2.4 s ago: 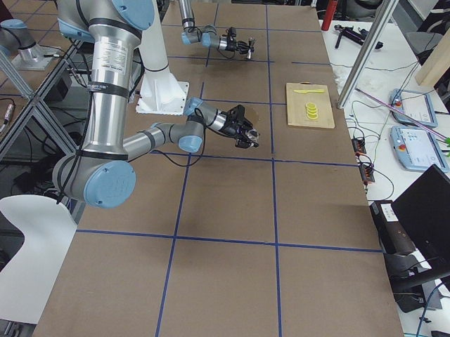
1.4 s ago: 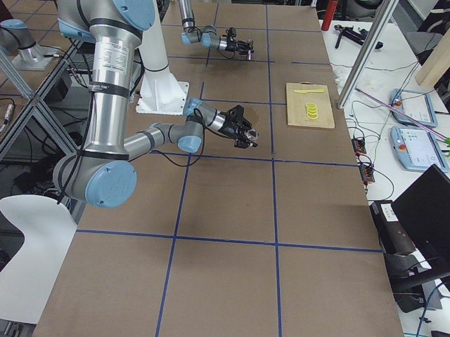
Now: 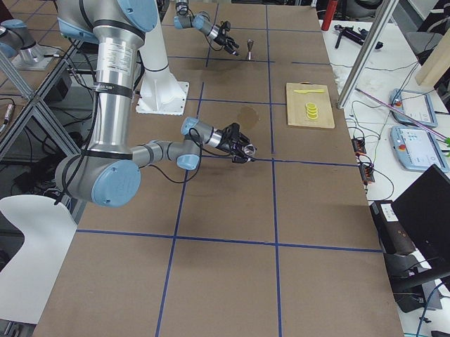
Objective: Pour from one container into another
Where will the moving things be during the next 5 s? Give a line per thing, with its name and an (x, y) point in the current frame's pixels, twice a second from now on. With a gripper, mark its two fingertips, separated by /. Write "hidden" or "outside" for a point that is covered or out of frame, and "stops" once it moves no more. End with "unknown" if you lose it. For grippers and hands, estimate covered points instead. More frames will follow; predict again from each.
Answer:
small clear glass cup: (249, 151) (243, 154) (238, 156) (235, 159) (235, 161) (235, 162) (235, 162) (235, 162) (235, 162) (235, 162) hidden
robot's left gripper: (239, 49)/(239, 56) (234, 44)/(233, 50) (233, 42)/(231, 48) (233, 41)/(231, 47) (232, 41)/(230, 47) (232, 41)/(230, 46) (232, 41)/(229, 46) (227, 41)/(225, 46) (224, 40)/(221, 44) (234, 28)/(229, 33) (250, 14)/(243, 21)
robot's right gripper: (256, 152)/(255, 161) (252, 160)/(251, 169) (244, 156)/(243, 165) (241, 157)/(241, 166) (238, 153)/(238, 168) (232, 153)/(233, 168) (223, 153)/(224, 168) (207, 152)/(209, 167) (201, 146)/(201, 161) (209, 146)/(212, 162) (225, 154)/(232, 171)

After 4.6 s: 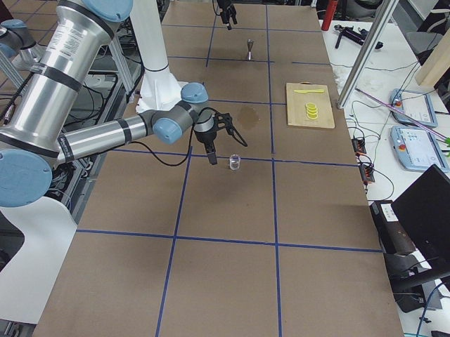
robot's left gripper: (236, 26)/(231, 31) (253, 12)/(246, 19) (263, 3)/(255, 10) outside outside outside outside stops
robot's right gripper: (211, 147)/(215, 164) (228, 156)/(236, 174) (234, 176)/(243, 197) (236, 187)/(244, 209) (236, 193)/(244, 215) (232, 203)/(237, 227) (233, 203)/(234, 227) (232, 208)/(231, 233) (237, 213)/(235, 239) (243, 213)/(242, 239) (245, 212)/(243, 238)

